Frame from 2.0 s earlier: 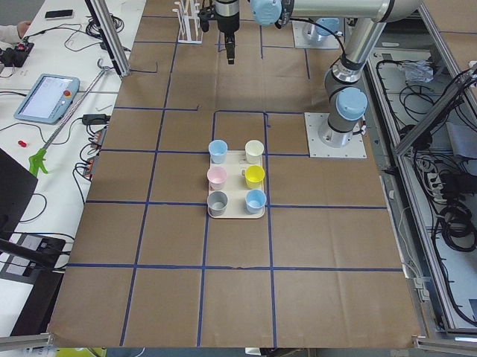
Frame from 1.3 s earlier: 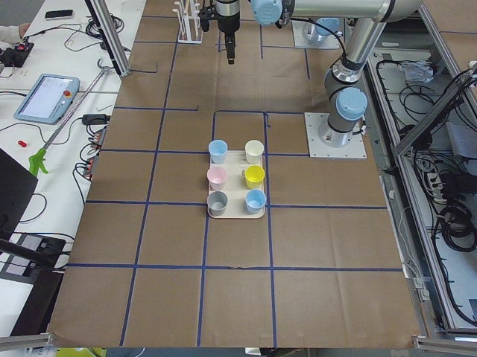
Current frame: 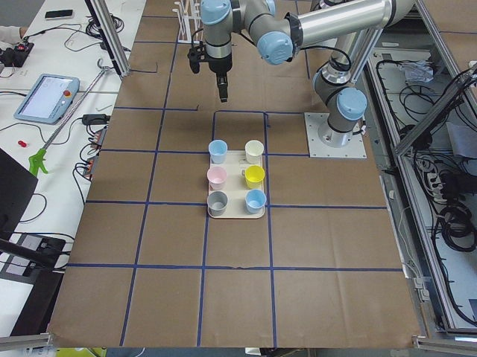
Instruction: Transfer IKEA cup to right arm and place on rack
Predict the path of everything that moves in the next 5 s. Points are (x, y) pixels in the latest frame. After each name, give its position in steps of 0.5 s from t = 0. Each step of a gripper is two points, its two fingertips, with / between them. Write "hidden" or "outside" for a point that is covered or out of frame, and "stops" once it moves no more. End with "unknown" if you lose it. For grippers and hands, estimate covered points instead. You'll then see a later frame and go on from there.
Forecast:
light blue cup: (218, 151) (218, 151) (218, 151) (218, 151) (218, 151) (219, 151) (218, 147) (213, 118) (209, 90) (199, 57) (191, 42)
robot's left gripper: (224, 102)/(222, 84) (220, 119)/(220, 102) (221, 136)/(221, 119) (224, 150)/(224, 133) (223, 150)/(223, 134) (222, 148)/(223, 141) (219, 142)/(219, 141) (215, 120)/(215, 120) (210, 80)/(210, 80) (202, 48)/(202, 48) (194, 34)/(195, 34)
robot's right gripper: outside outside outside outside (217, 2)/outside (213, 7)/(215, 6) (212, 7)/(215, 10) (217, 3)/(221, 12) outside/(229, 13) stops

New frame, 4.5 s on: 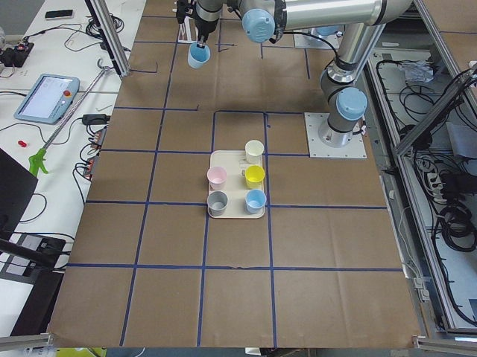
light blue cup: (198, 56) (191, 42) (200, 37) (212, 34) (217, 28) stops
robot's left gripper: (202, 48)/(202, 47) (195, 34)/(195, 34) (208, 27)/(209, 27) (220, 29)/(221, 28) (226, 23)/(226, 23) stops
robot's right gripper: outside/(230, 12) outside/(229, 12) outside/(231, 16) outside/(231, 16) (221, 1)/(229, 19) (223, 8)/(231, 25) (219, 12)/(228, 28) (213, 13)/(222, 29) (209, 16)/(218, 32) (209, 19)/(218, 35) (209, 22)/(216, 34)

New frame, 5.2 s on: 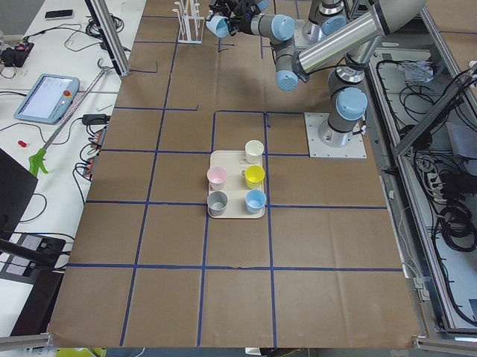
light blue cup: (218, 26) (215, 24) (212, 22) hidden hidden hidden hidden hidden (176, 1) (177, 4) (177, 15)
robot's left gripper: (226, 21)/(227, 21) (222, 26)/(229, 18) (216, 35)/(227, 18) (207, 48)/(215, 29) (202, 72)/(203, 53) (219, 78)/(217, 63) (230, 65)/(228, 50) (230, 65)/(229, 50) (235, 81)/(235, 65) (260, 113)/(259, 96) (264, 128)/(262, 110)
robot's right gripper: (209, 22)/(216, 33) (209, 22)/(216, 33) (205, 18)/(212, 30) (190, 10)/(196, 22) (177, 2)/(181, 10) outside outside outside outside (171, 1)/outside (171, 2)/outside

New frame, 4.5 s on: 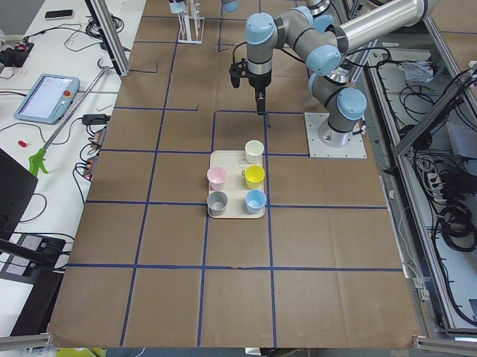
light blue cup: (177, 4) (177, 15) stops
cream cup: (254, 152) (254, 152) (254, 152) (254, 152) (252, 151) (249, 150) (246, 149) (231, 124) (207, 85) (192, 48) (189, 27)
robot's left gripper: (260, 114)/(259, 96) (264, 128)/(262, 110) (259, 141)/(258, 124) (256, 151)/(255, 134) (256, 153)/(255, 136) (256, 149)/(256, 142) (250, 145)/(250, 144) (233, 119)/(233, 119) (210, 76)/(210, 75) (194, 36)/(195, 36) (196, 21)/(196, 20)
robot's right gripper: (171, 1)/outside (171, 3)/outside (171, 2)/outside outside outside outside outside outside stops

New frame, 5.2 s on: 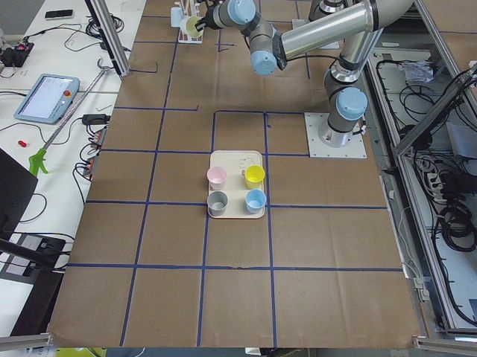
cream cup: (191, 27) (198, 25) (205, 23) (207, 23) stops
robot's left gripper: (200, 23)/(200, 23) (208, 27)/(208, 27) (214, 22)/(215, 22) (217, 20)/(217, 20) stops
robot's right gripper: outside outside/(217, 2) outside/(223, 10) outside/(224, 16) (213, 4)/(223, 21) (210, 10)/(221, 26) (205, 9)/(216, 25) (200, 13)/(211, 28) (198, 13)/(209, 29) (198, 17)/(207, 28) (199, 17)/(207, 28)

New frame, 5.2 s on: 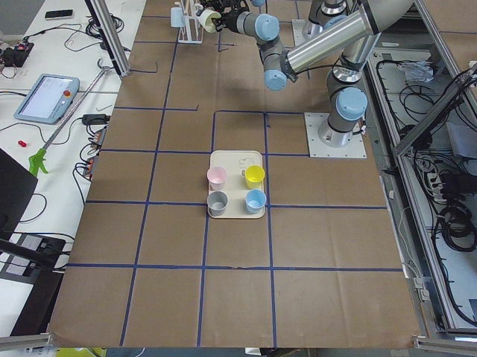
cream cup: (209, 20) (202, 15) (195, 11) hidden hidden hidden hidden hidden hidden hidden (180, 2)
robot's left gripper: (214, 20)/(219, 17) (208, 26)/(222, 16) (200, 40)/(213, 26) (192, 65)/(200, 49) (205, 80)/(209, 65) (222, 70)/(223, 55) (225, 65)/(225, 50) stops
robot's right gripper: (199, 17)/(207, 28) (196, 16)/(204, 27) (184, 6)/(192, 18) outside outside outside outside outside outside stops

